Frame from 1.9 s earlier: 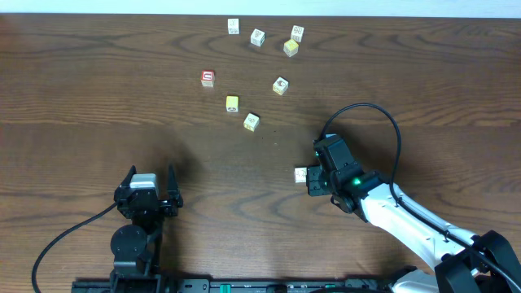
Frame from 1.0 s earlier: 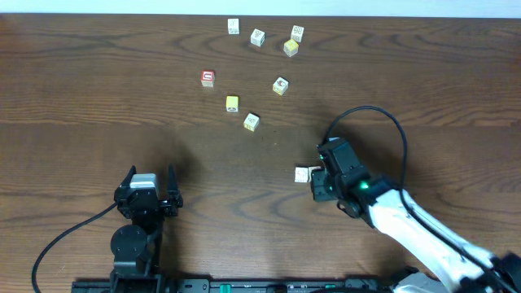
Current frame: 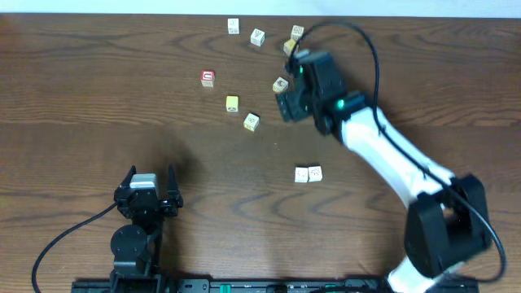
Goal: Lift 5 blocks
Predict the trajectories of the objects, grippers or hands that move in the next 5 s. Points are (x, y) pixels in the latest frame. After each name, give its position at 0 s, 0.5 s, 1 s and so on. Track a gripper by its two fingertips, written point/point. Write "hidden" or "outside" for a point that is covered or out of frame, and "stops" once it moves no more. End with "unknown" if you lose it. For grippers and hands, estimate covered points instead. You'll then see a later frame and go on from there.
robot's right gripper: (282, 95)/(313, 83) (281, 86)/(310, 68) (281, 85)/(310, 66) (274, 90)/(300, 72) (267, 96)/(284, 83) (272, 90)/(286, 80) (274, 83)/(285, 76) (276, 85)/(284, 79) (275, 86)/(281, 82) (284, 70)/(292, 66) (347, 99)/(358, 96)

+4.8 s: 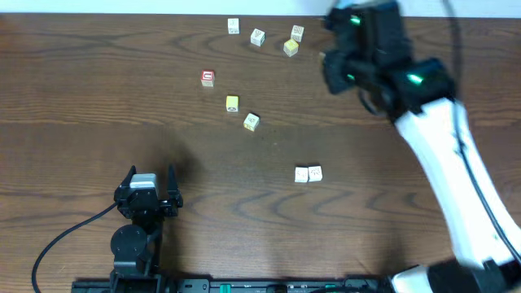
robot's right gripper: (331, 65)/(342, 62) (348, 161)/(358, 160) (331, 178)/(340, 178) (325, 176)/(334, 176) (324, 172)/(332, 172) (322, 170)/(331, 169) (319, 170)/(334, 169) (321, 169)/(334, 169) (324, 165)/(331, 165) (332, 163)/(335, 163) (336, 168)/(336, 168)

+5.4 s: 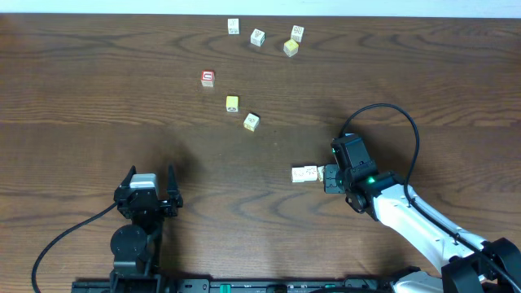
robot's right gripper: (336, 172)/(336, 172) (333, 174)/(333, 174) (333, 170)/(333, 170) (329, 168)/(329, 168) (332, 167)/(337, 167) (322, 137)/(342, 135) (285, 104)/(313, 95) (249, 115)/(271, 101) (251, 130)/(270, 112) (250, 134)/(266, 111) (244, 127)/(251, 116)

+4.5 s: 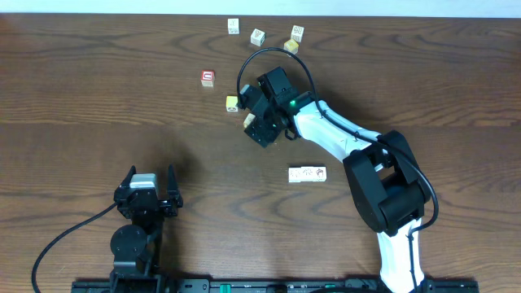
robot's right gripper: (250, 134)/(266, 111) (244, 127)/(251, 116) (250, 120)/(254, 114) (265, 85)/(272, 79) (347, 132)/(357, 130) (341, 169)/(350, 169) (331, 169)/(339, 168) (330, 169)/(338, 168) (328, 167)/(336, 167) (325, 168)/(339, 166) (327, 165)/(335, 165)

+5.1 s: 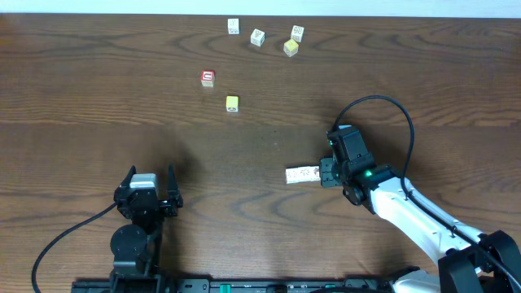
robot's right gripper: (326, 164)/(335, 164) (326, 167)/(335, 166) (321, 167)/(337, 165) (302, 148)/(332, 141) (262, 97)/(293, 85) (205, 92)/(232, 81) (221, 84)/(247, 82) (228, 94)/(248, 92) (222, 100)/(243, 99) (220, 104)/(238, 102) (225, 102)/(236, 101)

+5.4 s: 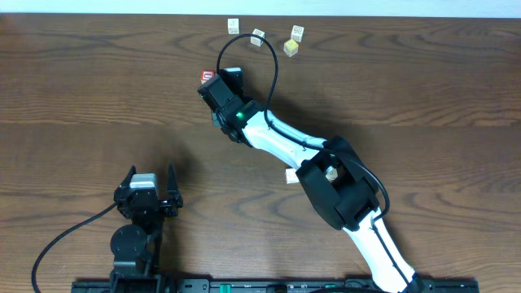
robot's right gripper: (228, 102)/(235, 101) (253, 84)/(261, 84) (322, 123)/(333, 124) (319, 167)/(328, 167) (290, 174)/(298, 174) (281, 172)/(289, 171) (270, 176)/(278, 174) stops

